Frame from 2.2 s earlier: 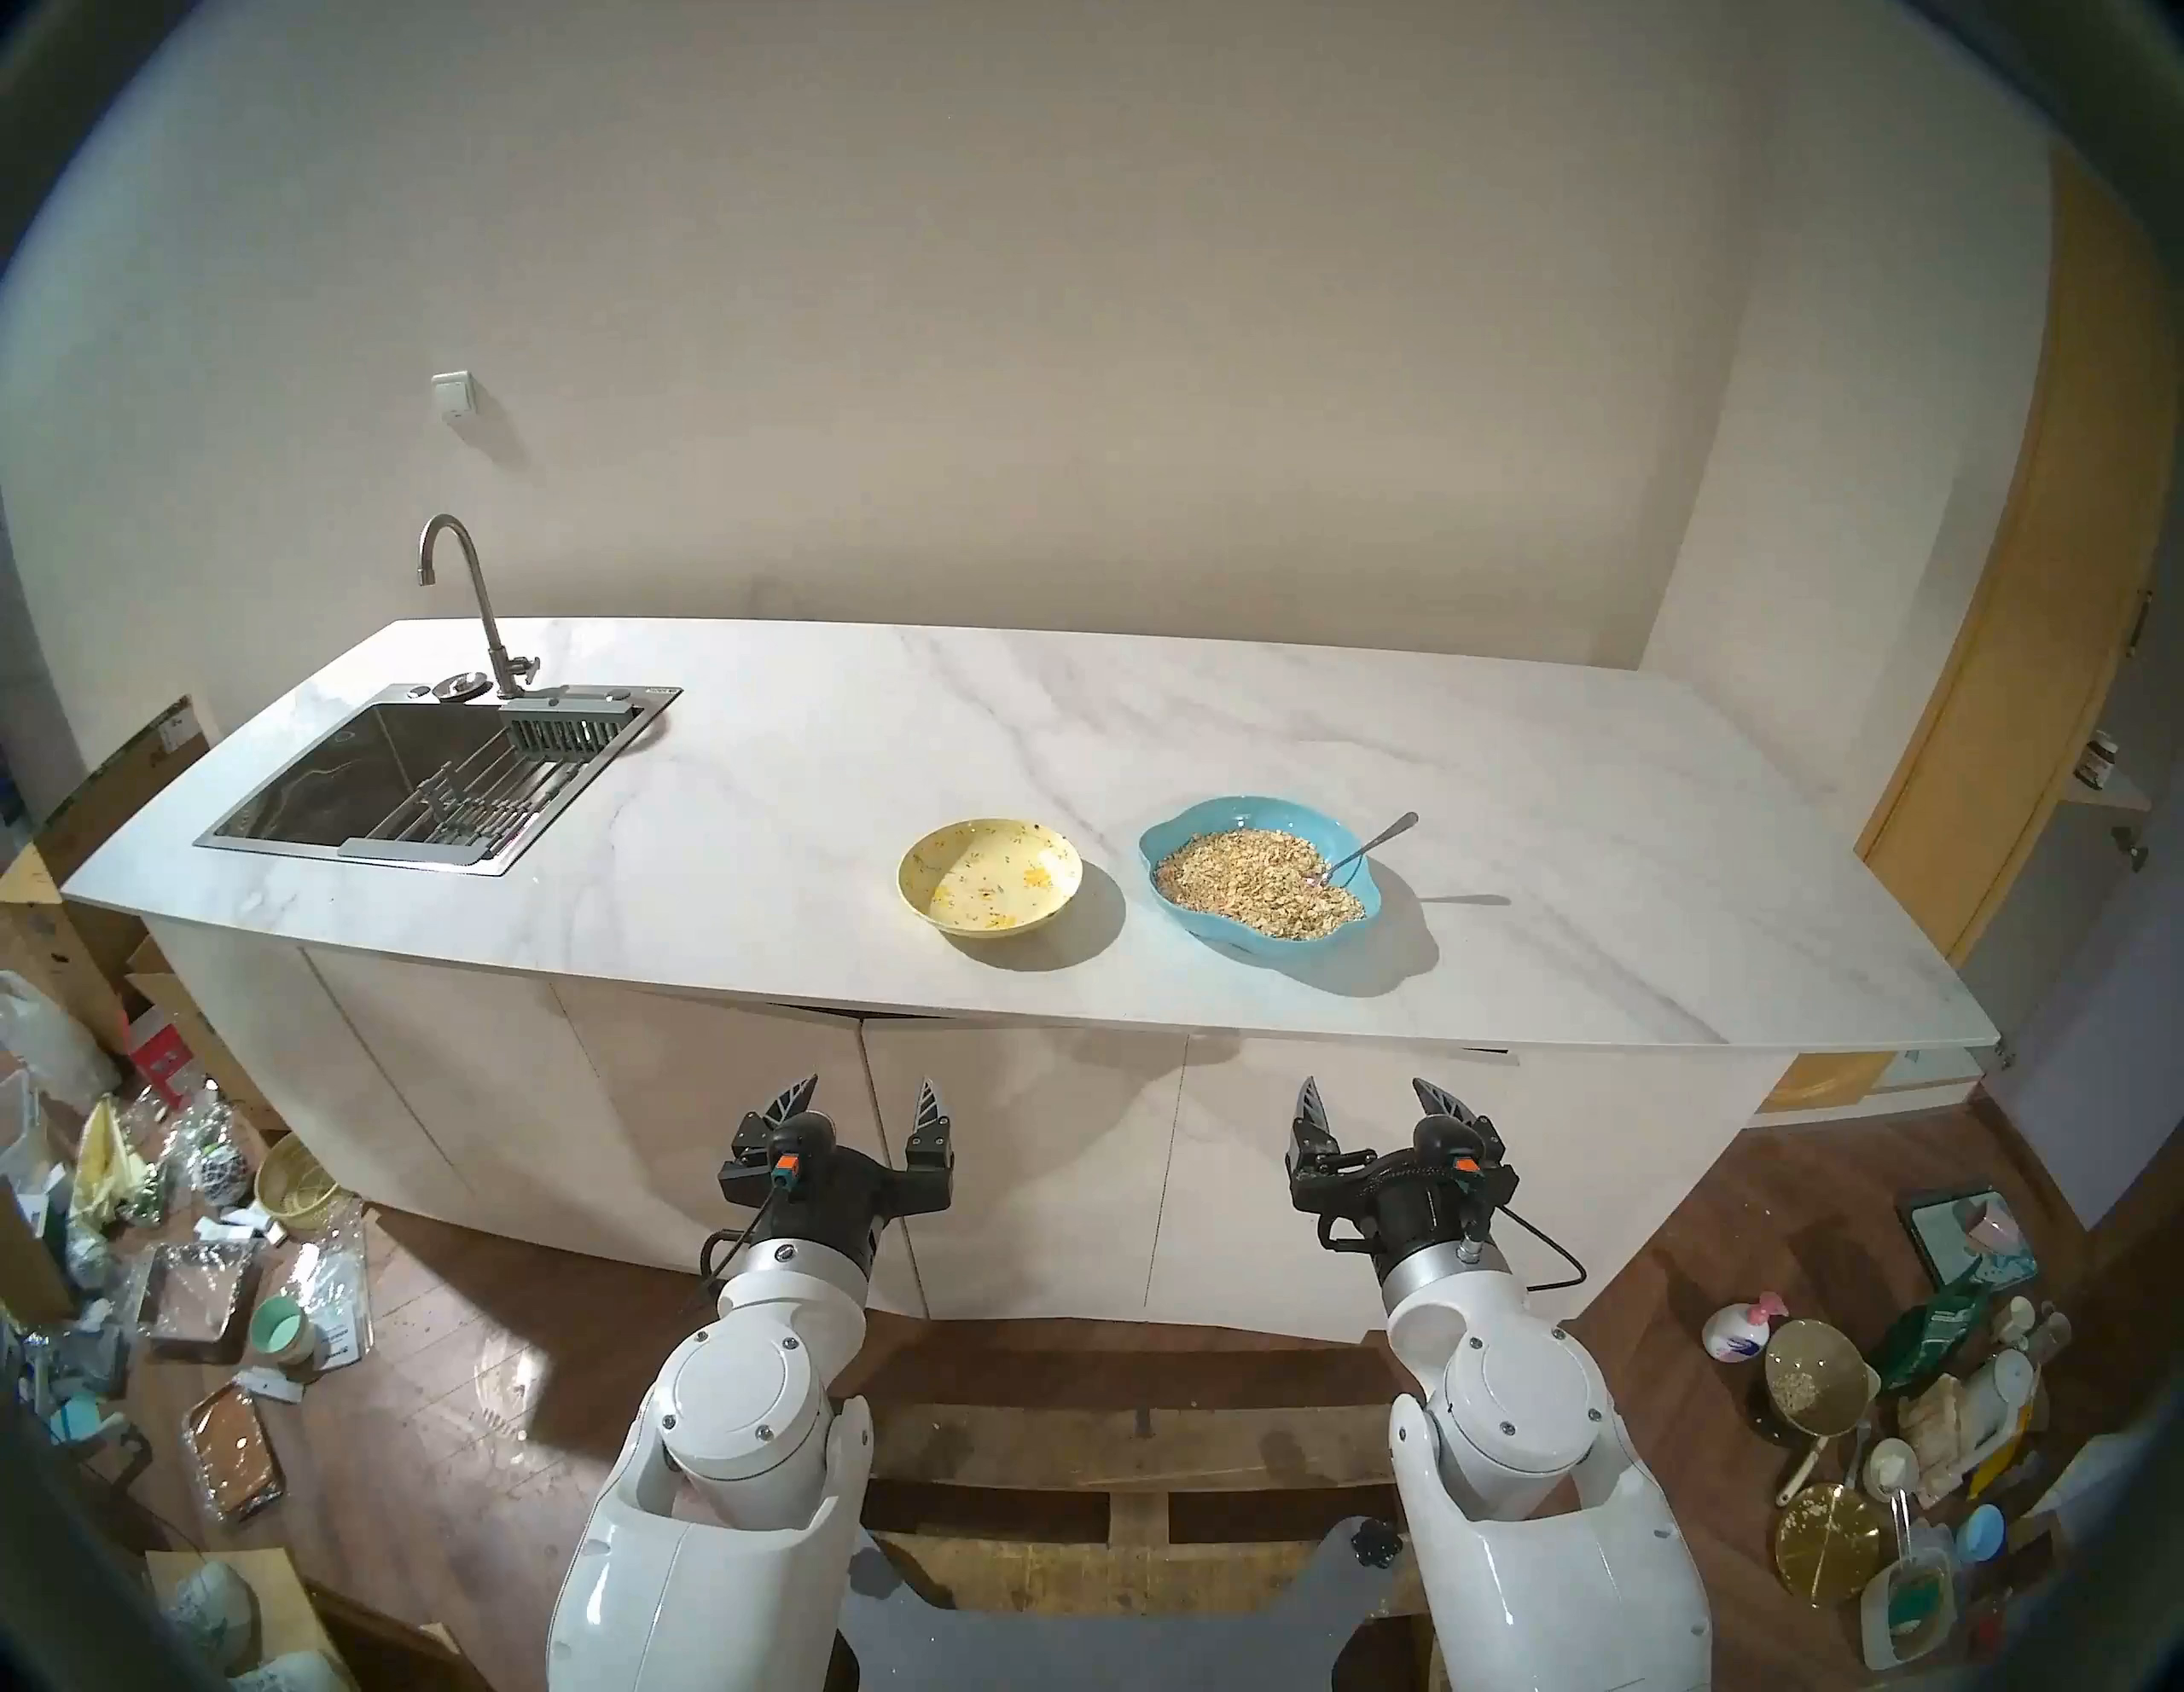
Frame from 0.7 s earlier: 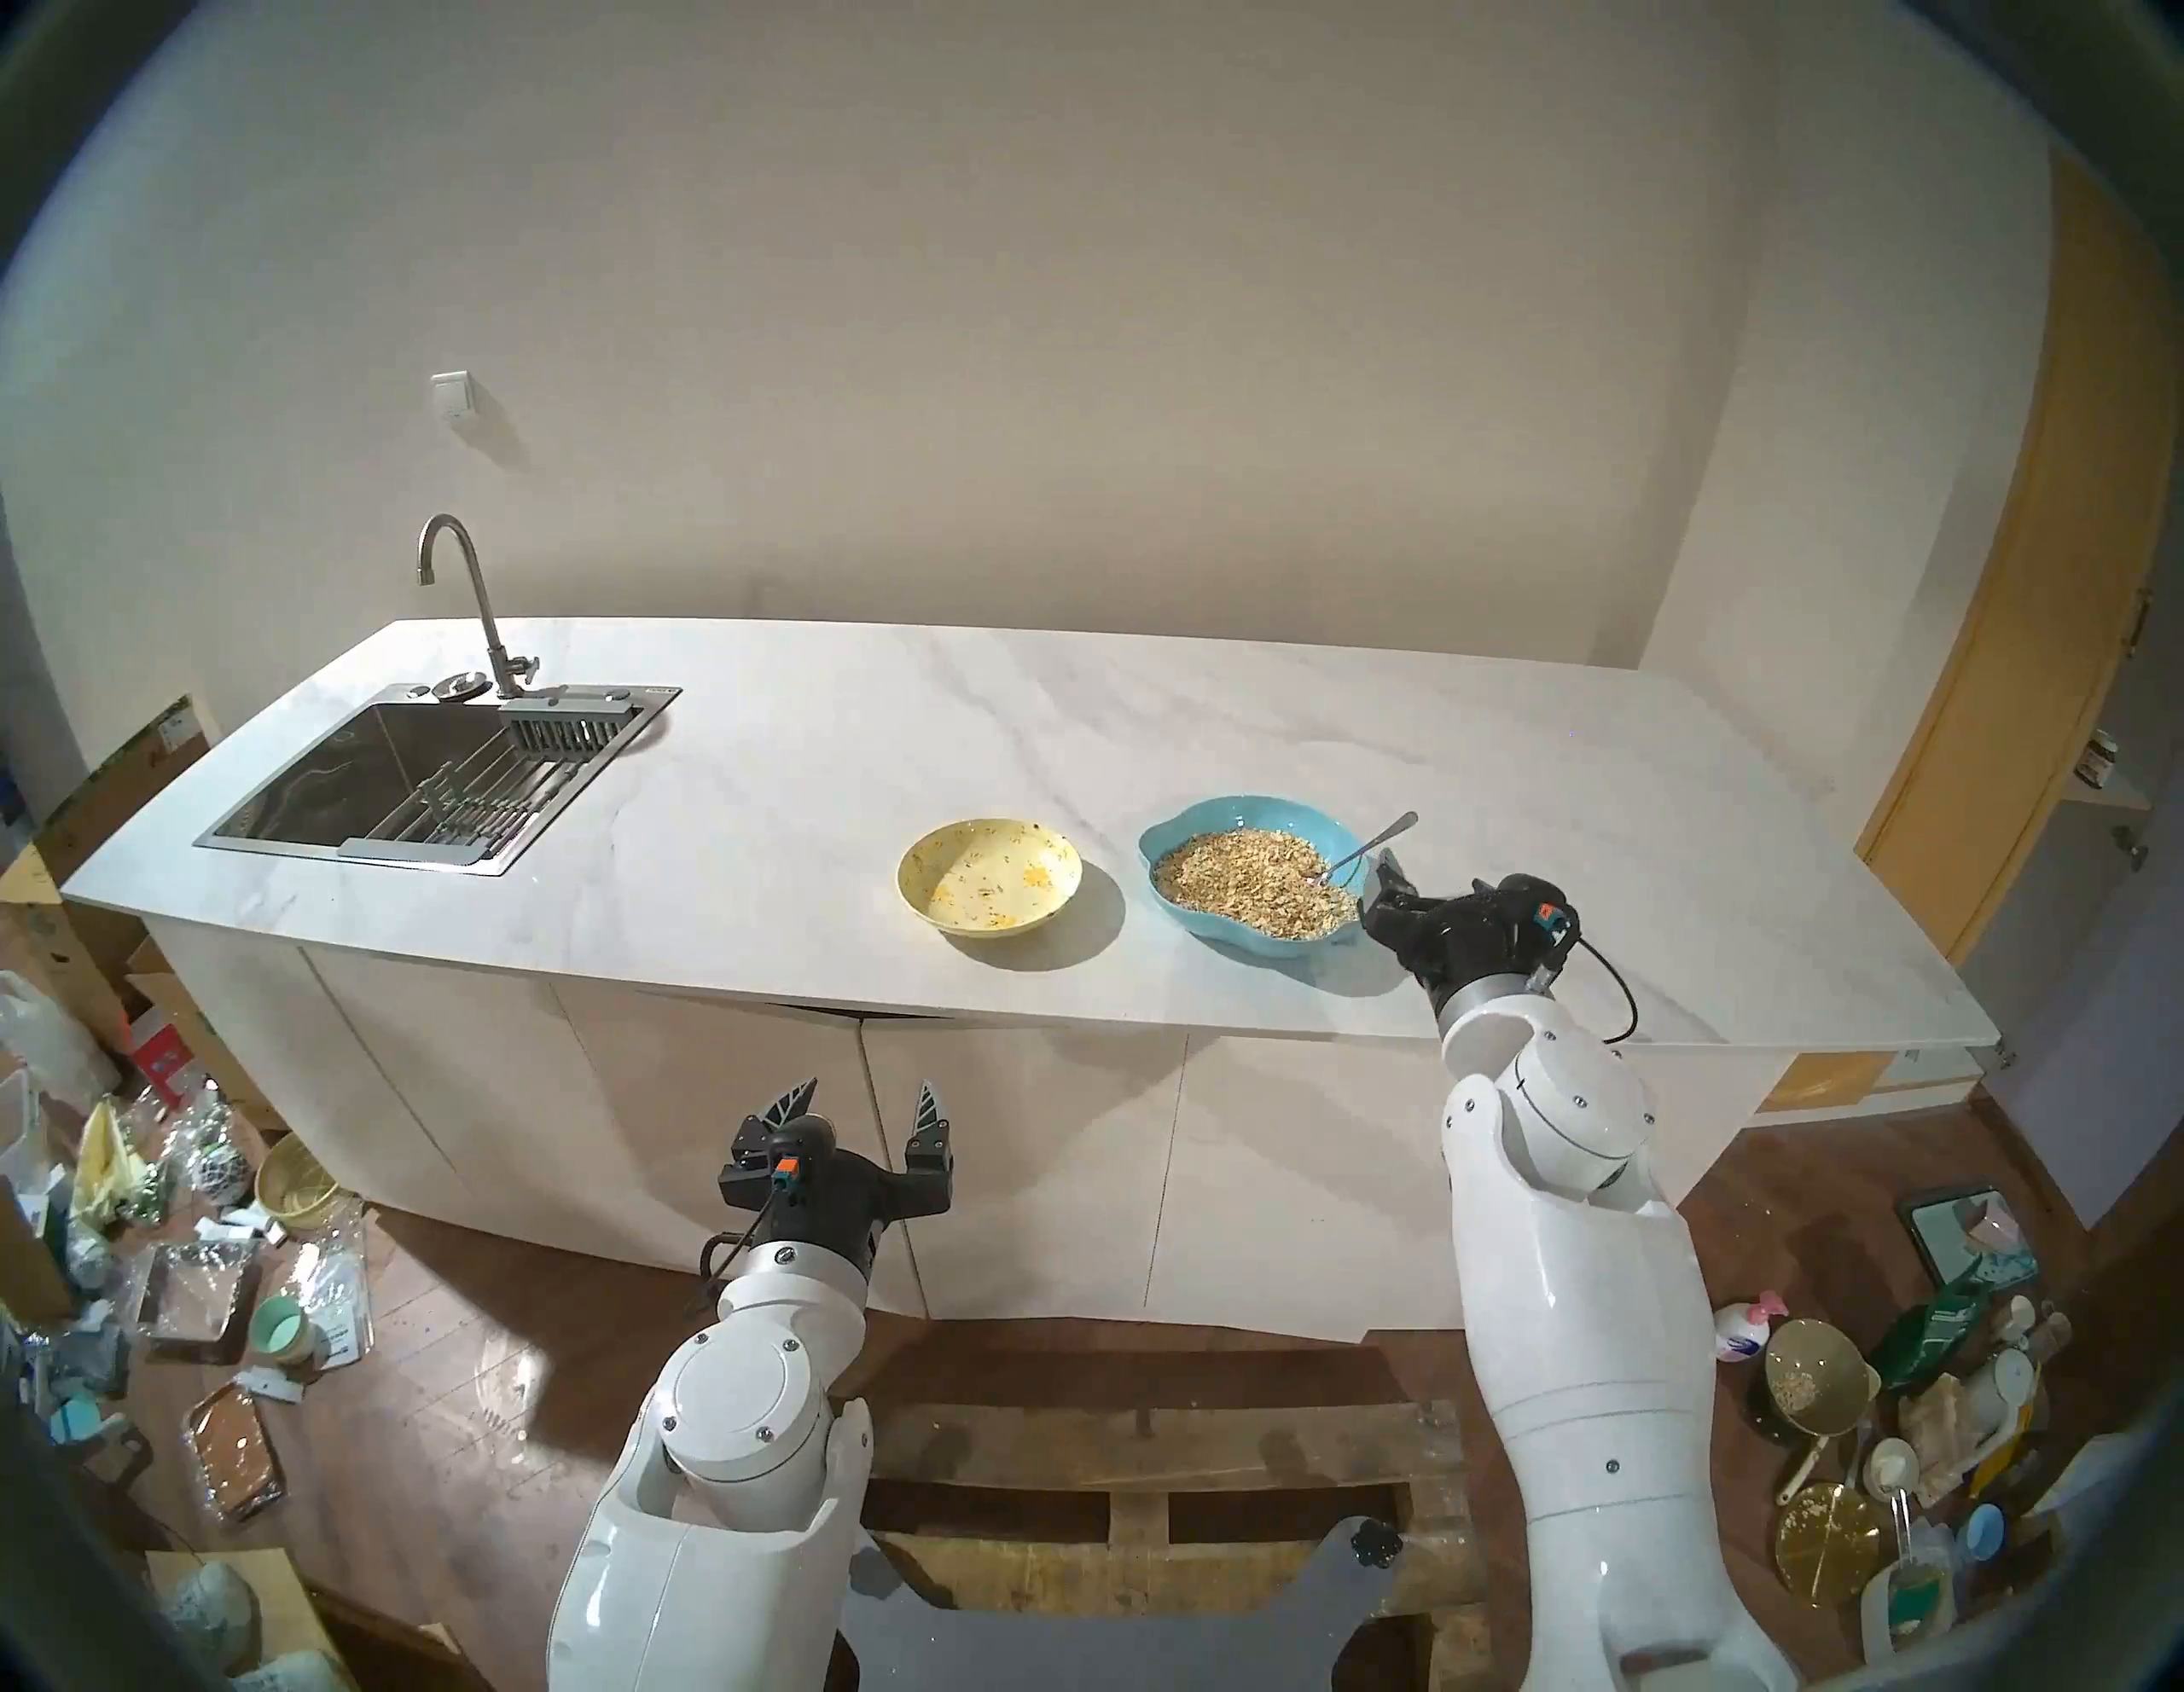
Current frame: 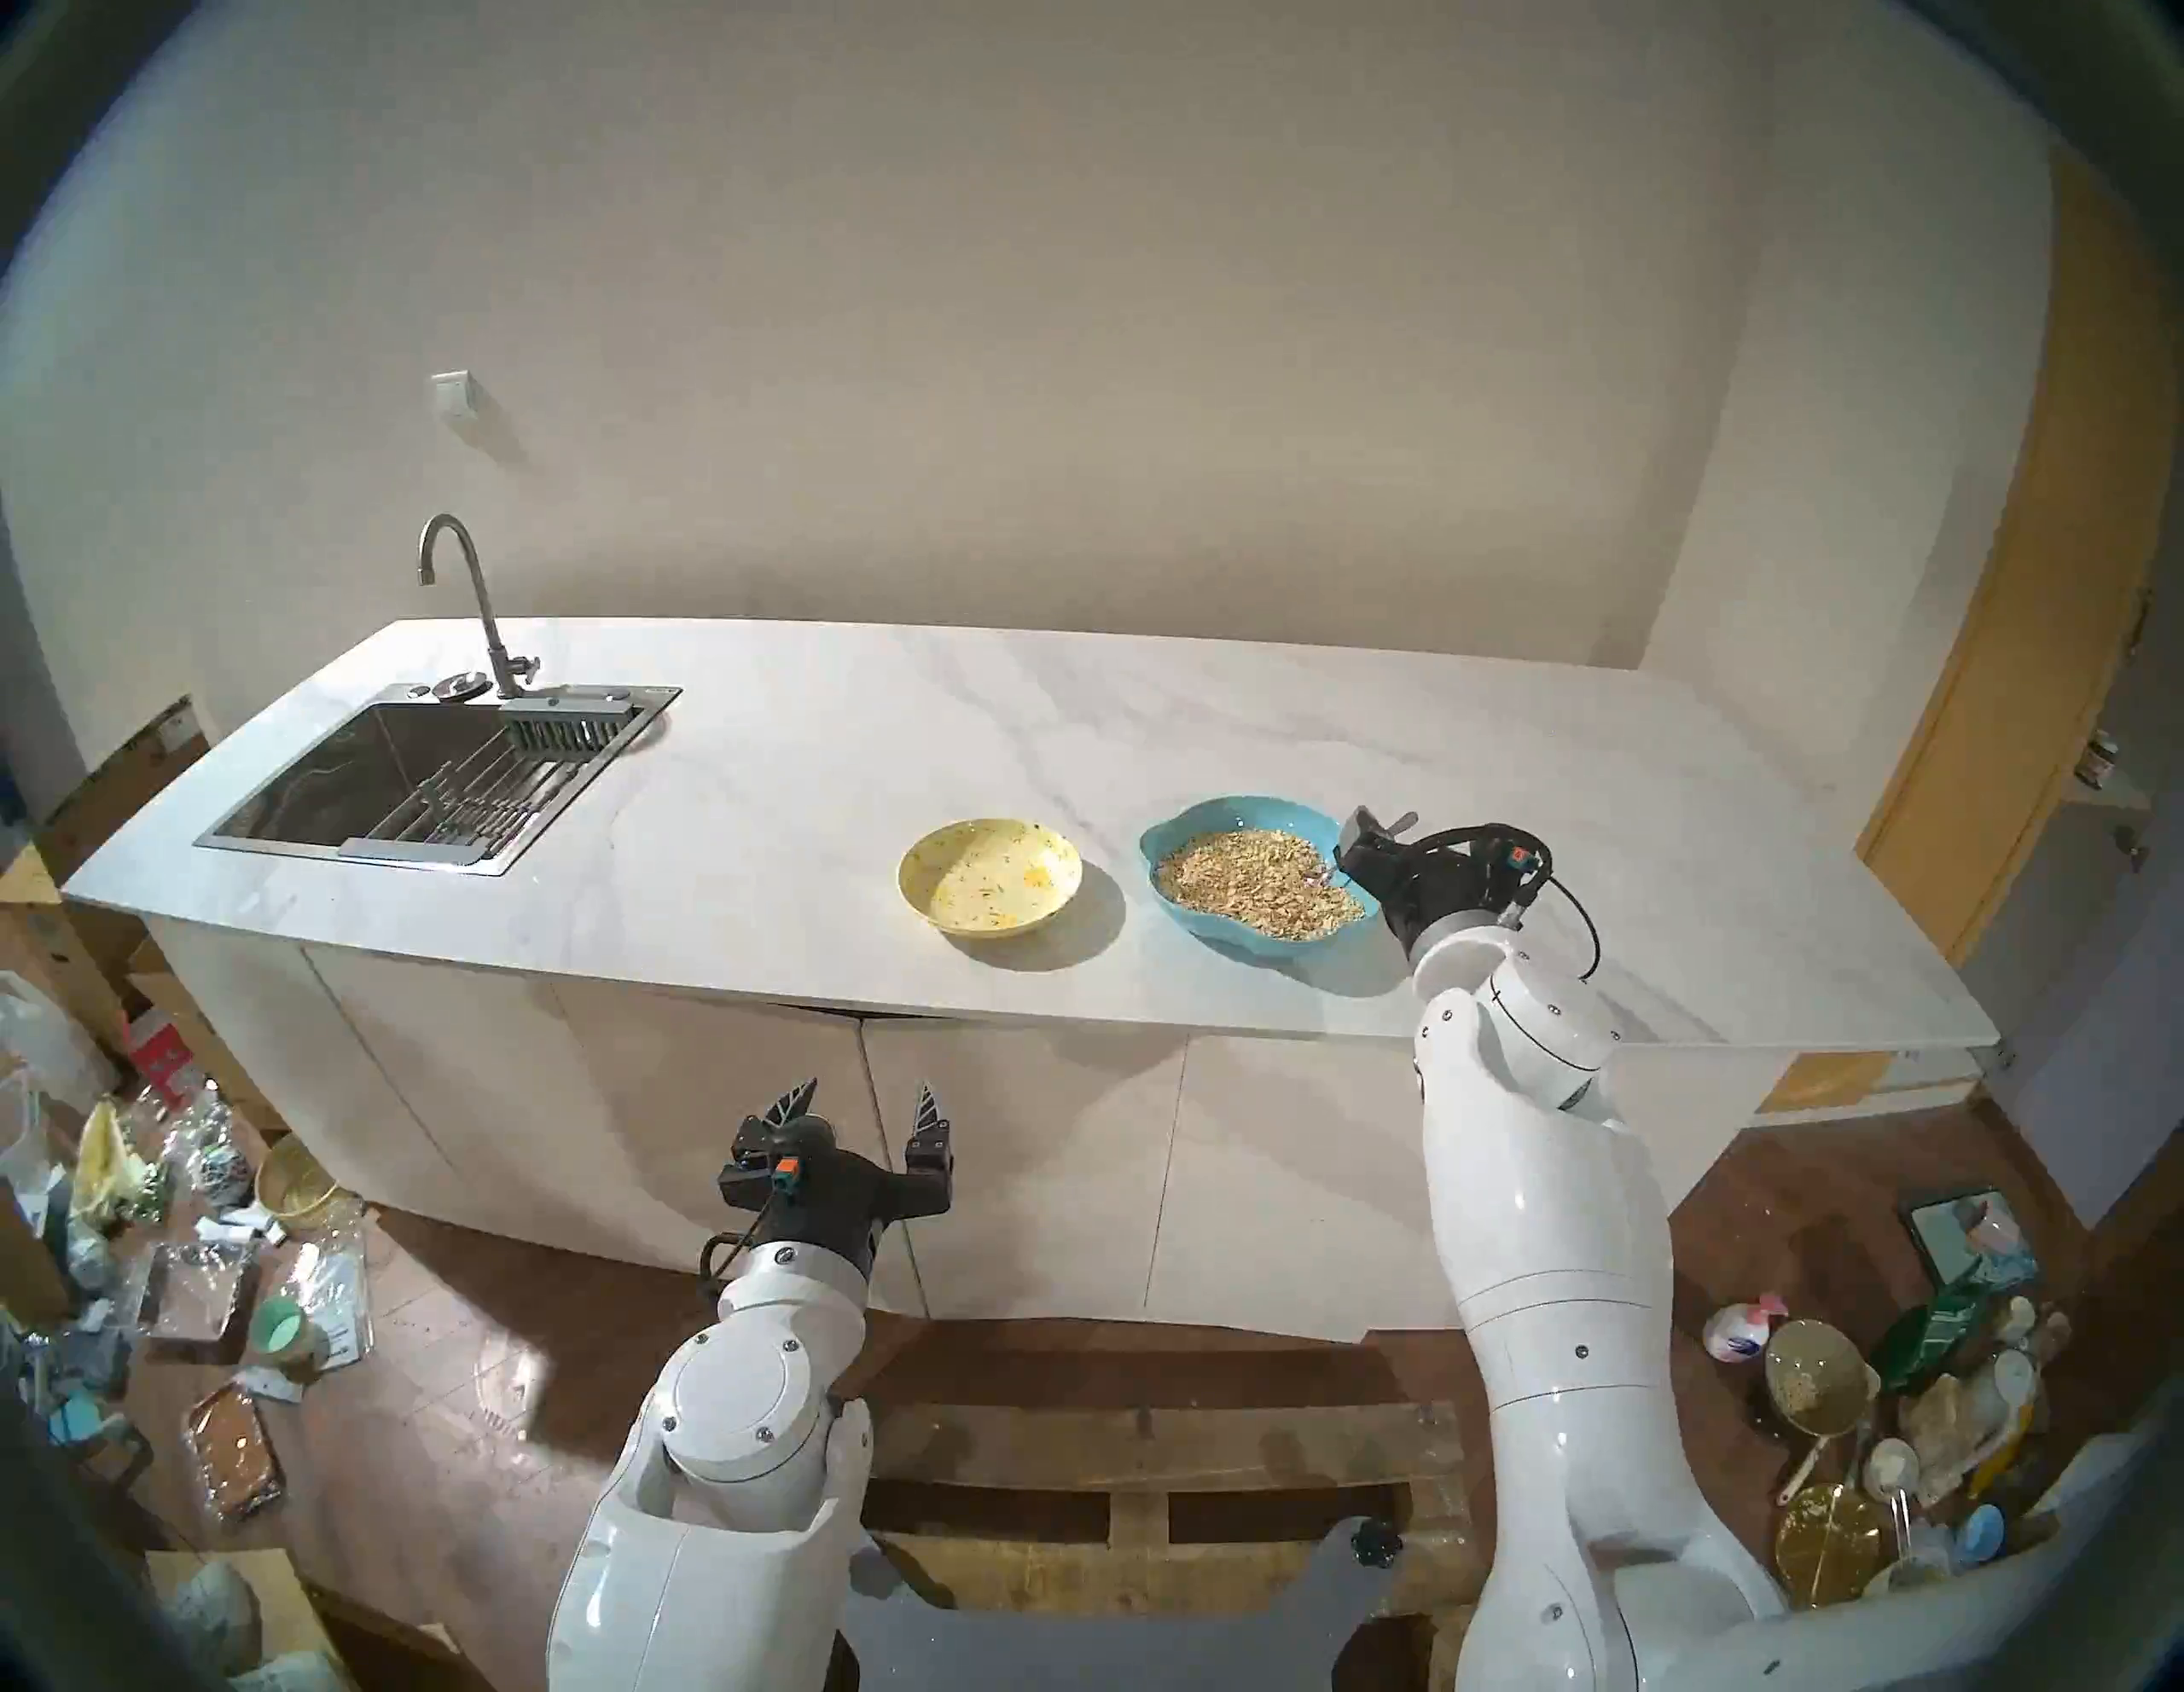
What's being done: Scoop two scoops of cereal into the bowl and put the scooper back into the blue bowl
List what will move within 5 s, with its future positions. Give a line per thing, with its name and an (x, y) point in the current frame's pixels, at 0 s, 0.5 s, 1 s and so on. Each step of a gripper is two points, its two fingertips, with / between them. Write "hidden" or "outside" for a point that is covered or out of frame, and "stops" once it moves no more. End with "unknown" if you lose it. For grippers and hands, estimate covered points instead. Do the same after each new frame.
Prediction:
robot's right gripper: (1433, 857)/(1357, 820) (1398, 817)/(1325, 781) (1380, 788)/(1306, 754) (1400, 781)/(1326, 749) (1428, 761)/(1355, 730) (1426, 763)/(1354, 735) (1429, 783)/(1359, 755) (1444, 813)/(1377, 784) (1418, 814)/(1353, 783) stops

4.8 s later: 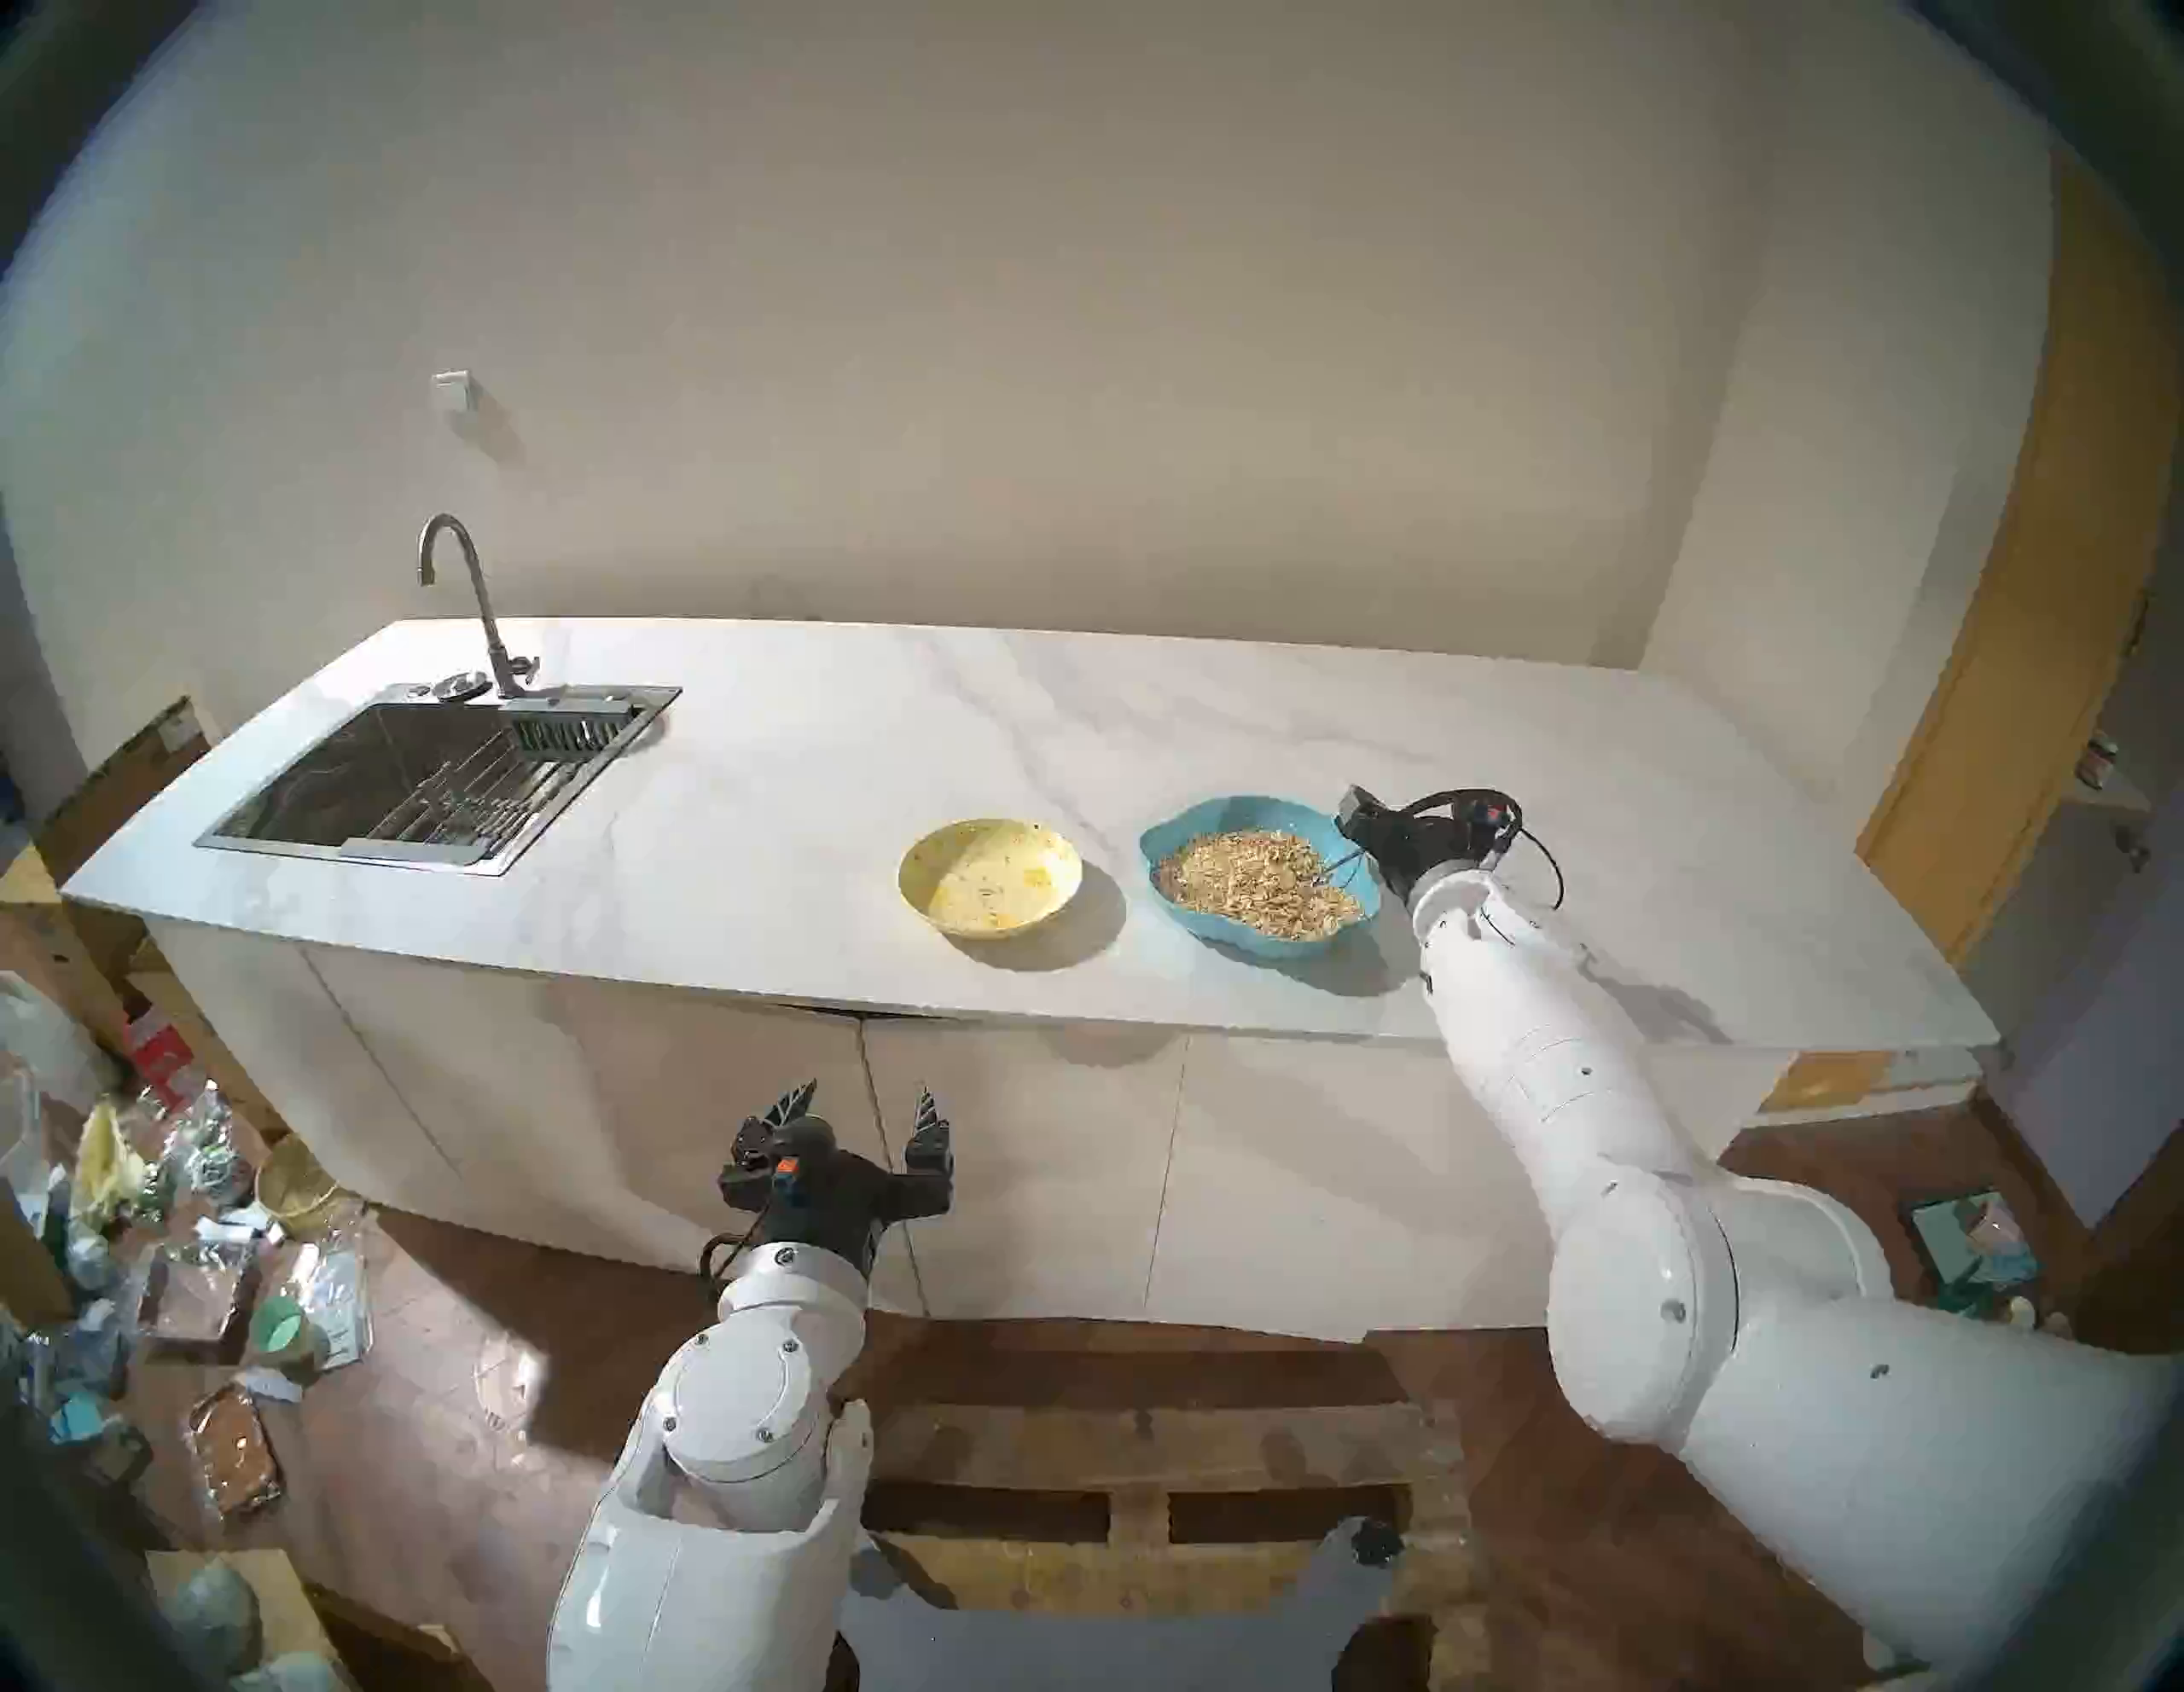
robot's right gripper: (1413, 828)/(1349, 797) (1418, 831)/(1355, 799) (1425, 847)/(1365, 814) (1424, 853)/(1366, 817) (1408, 854)/(1351, 816) (1405, 855)/(1349, 815) (1423, 860)/(1375, 811) (1412, 866)/(1369, 813) (1387, 842)/(1385, 840) (1374, 840)/(1372, 838) (1362, 811)/(1360, 810)

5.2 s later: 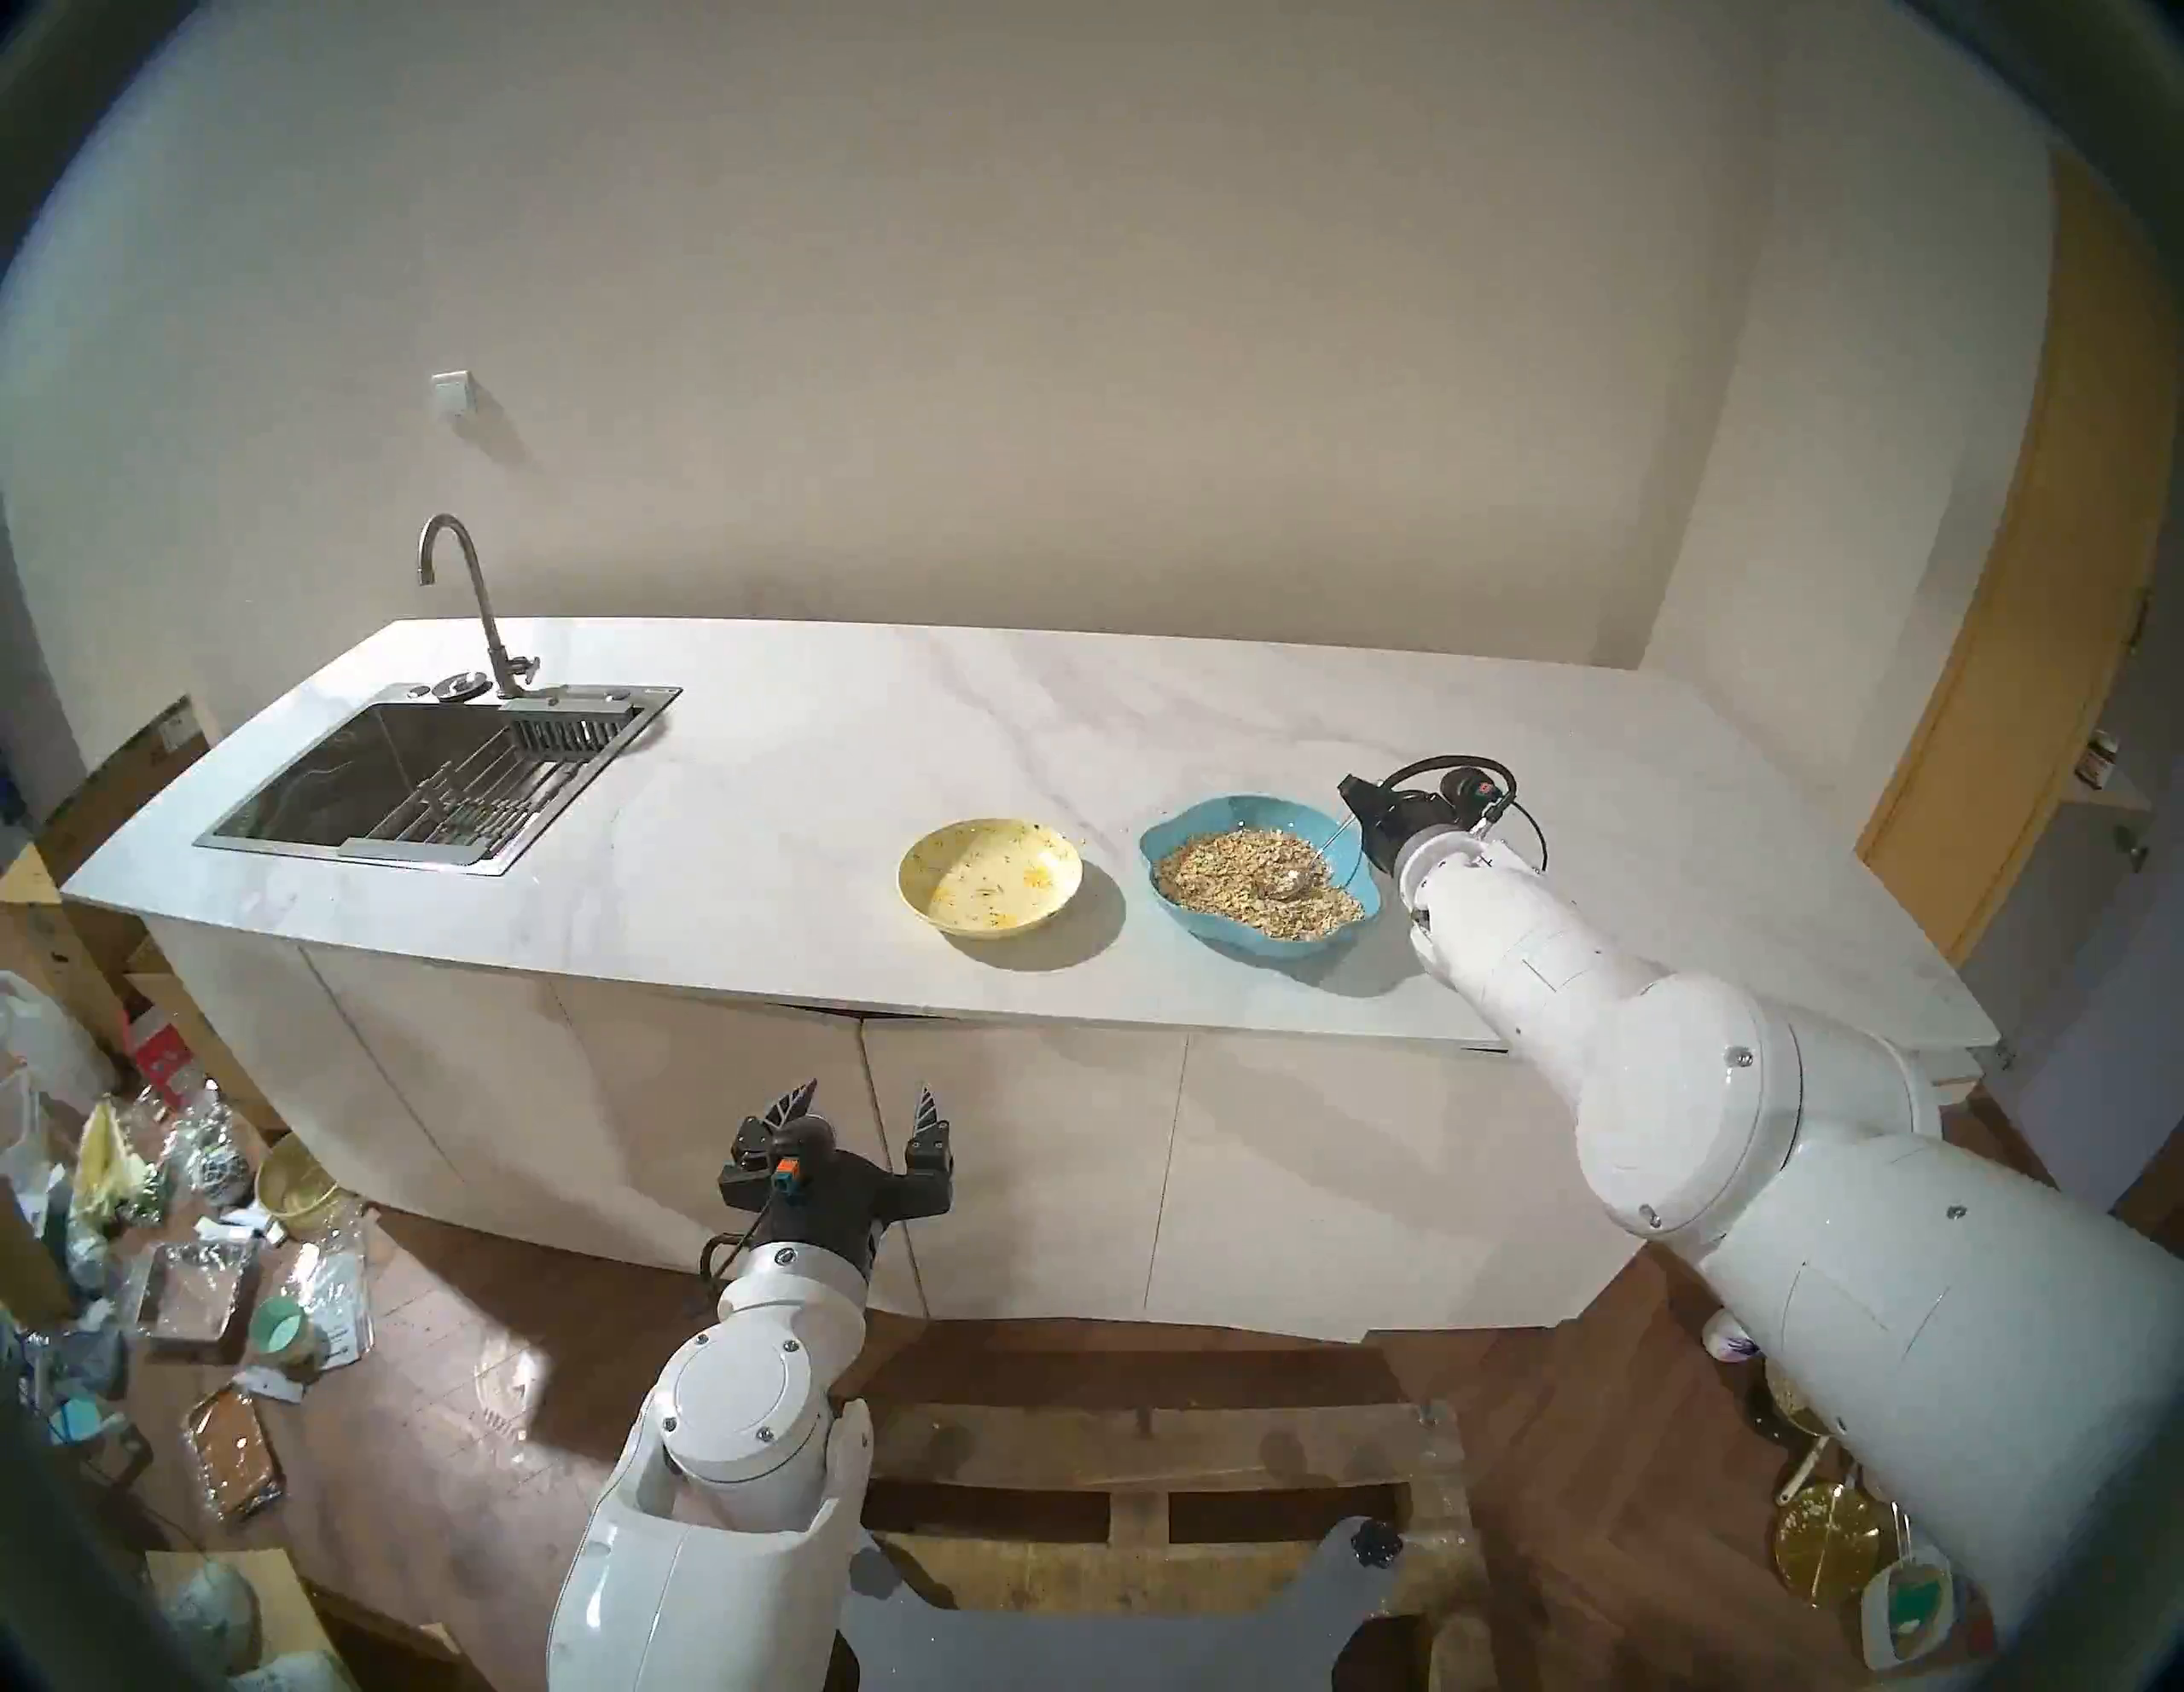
metal spoon: (1331, 860) (1322, 866) (1314, 872) (1306, 878) (1301, 876) (1293, 871) (1288, 868) (1291, 856) (1295, 843) (1298, 833) (1272, 828)
robot's right gripper: (1361, 799)/(1358, 797) (1345, 795)/(1343, 794) (1338, 841)/(1336, 840) (1338, 851)/(1337, 849) (1331, 855)/(1330, 853) (1327, 835)/(1325, 833) (1319, 849)/(1318, 847) (1323, 833)/(1321, 830) (1328, 823)/(1326, 821) stops

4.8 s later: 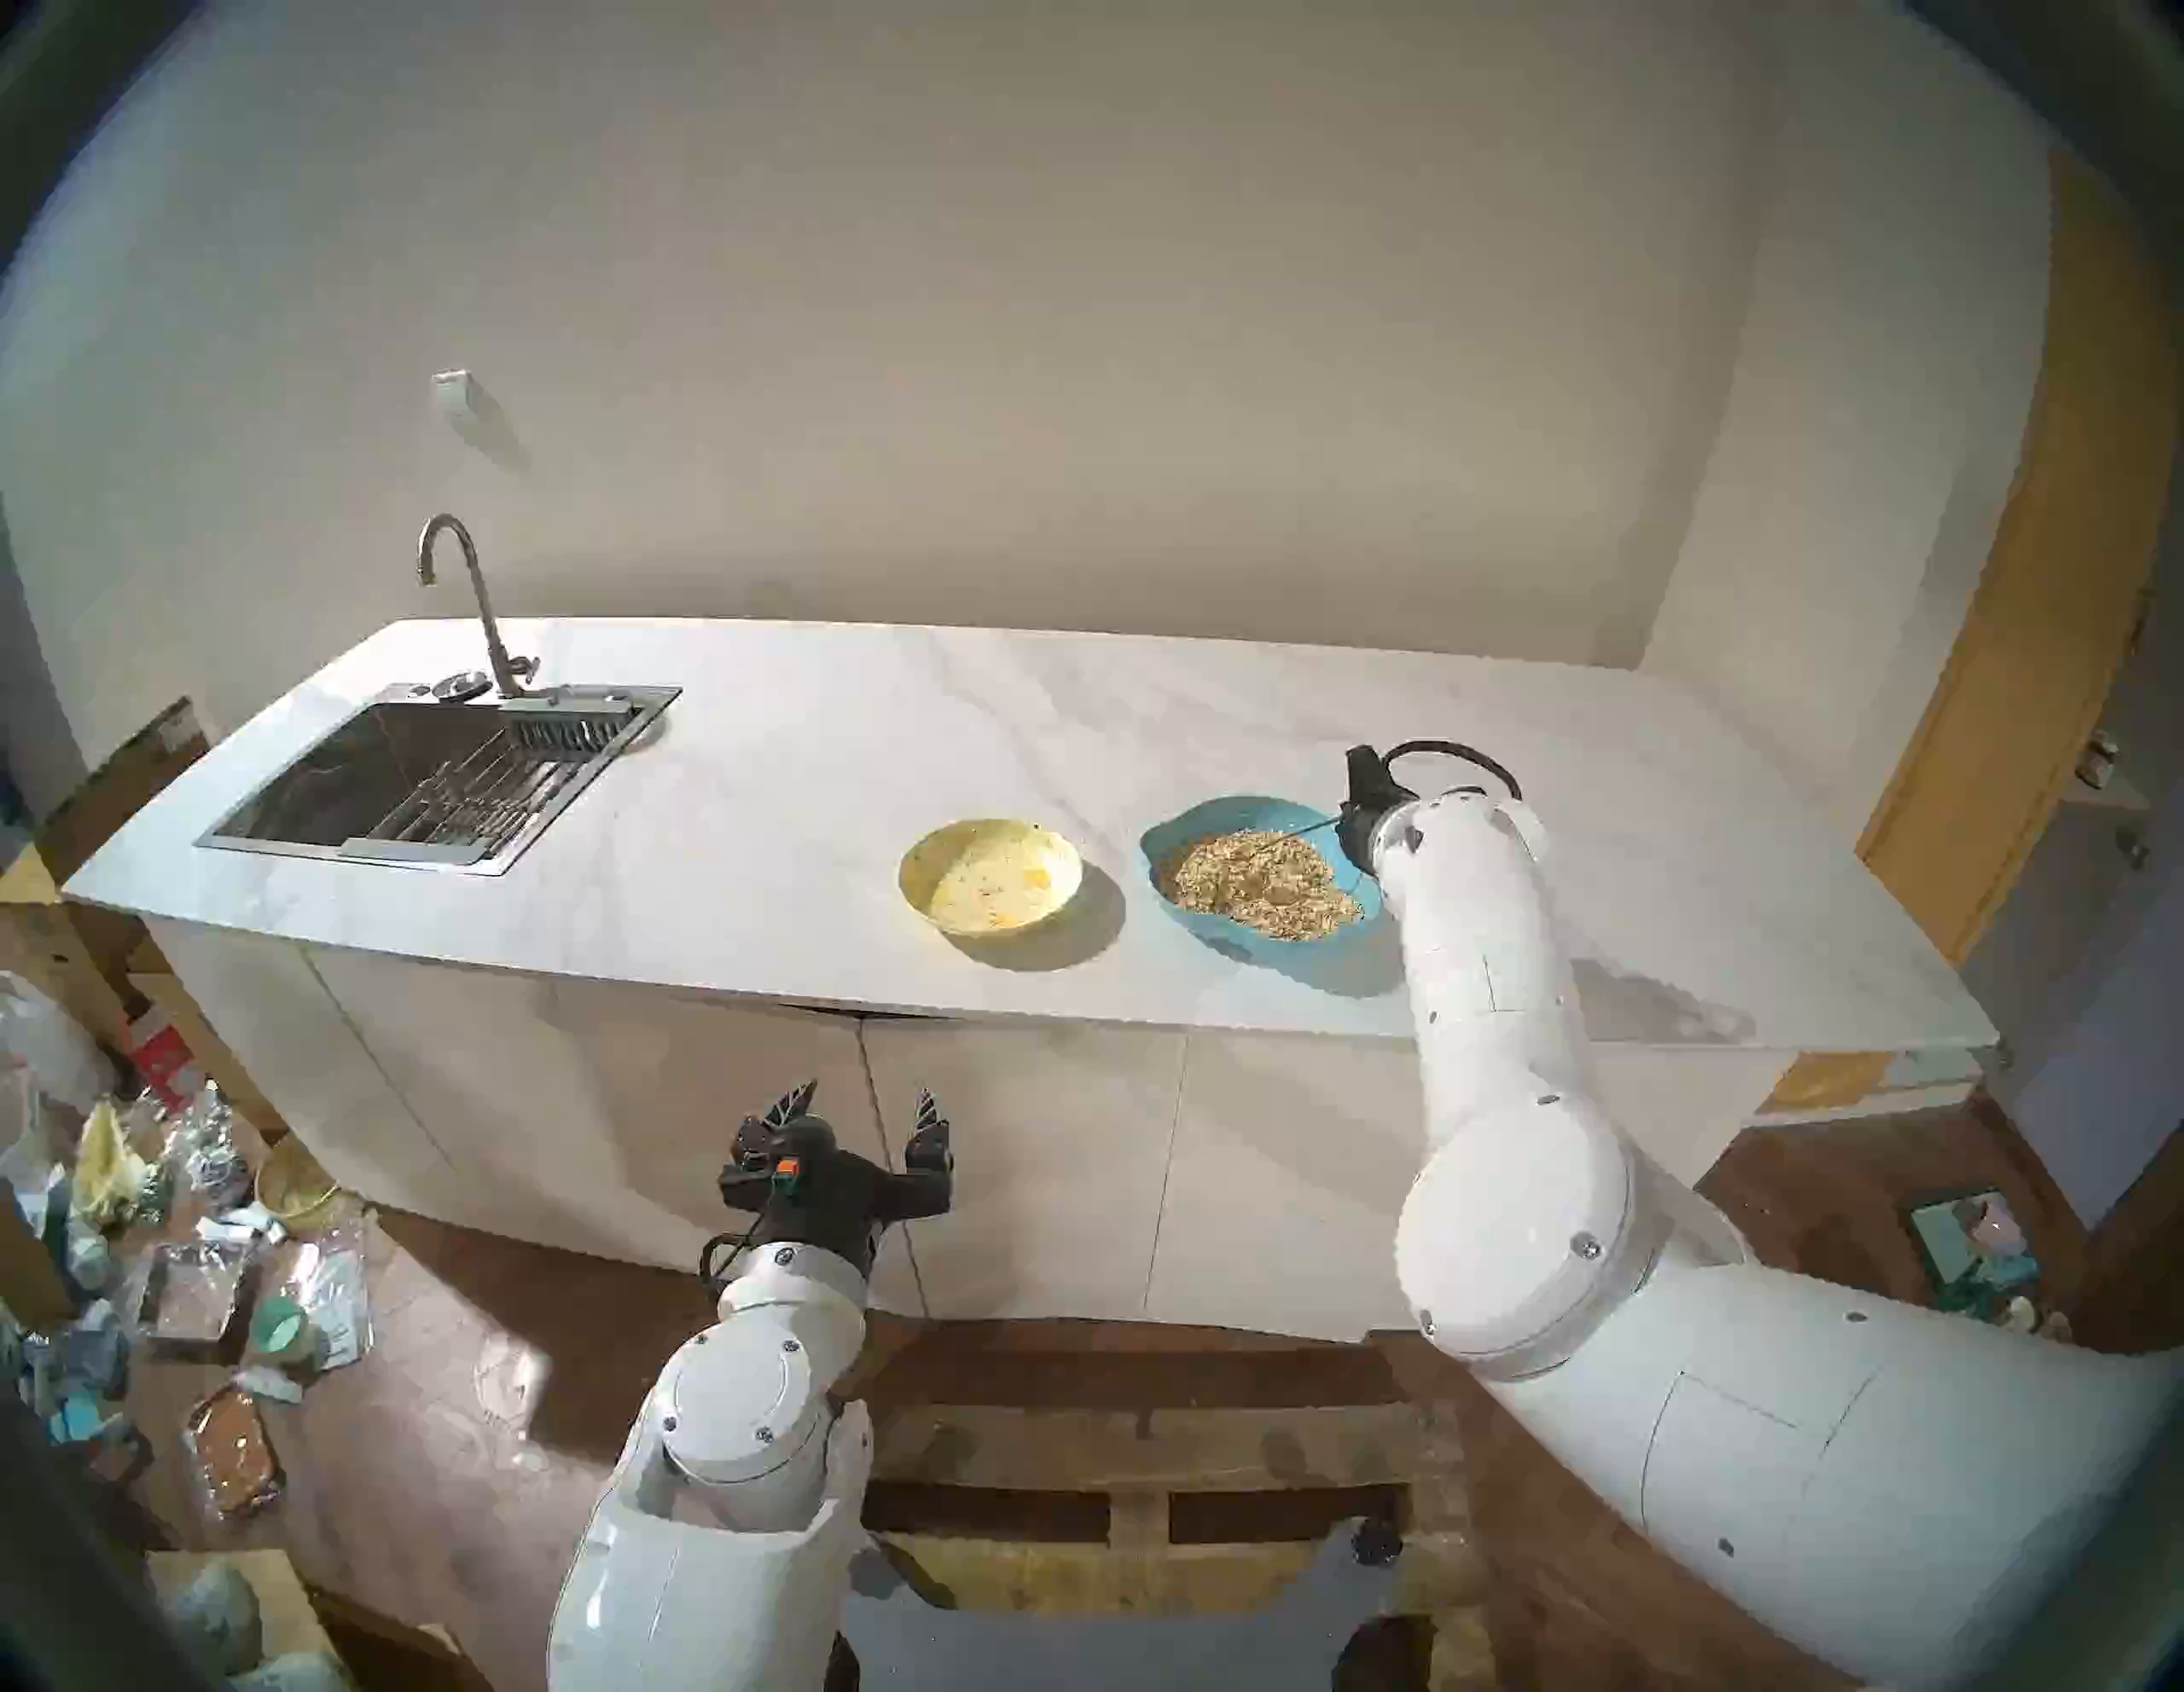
metal spoon: (1300, 829) (1231, 826) (1161, 822) (1092, 819) (1034, 822) (976, 808) (973, 856) (999, 858) (1028, 824) (1087, 782) (1229, 743)
robot's right gripper: (1341, 821)/(1340, 818) (1301, 799)/(1299, 796) (1243, 793)/(1242, 790) (1144, 797)/(1143, 794) (1083, 781)/(1082, 779) (1018, 738)/(1015, 736) (988, 780)/(985, 780) (1016, 783)/(1013, 783) (1033, 743)/(1029, 742) (1119, 719)/(1117, 717) (1289, 674)/(1287, 672)

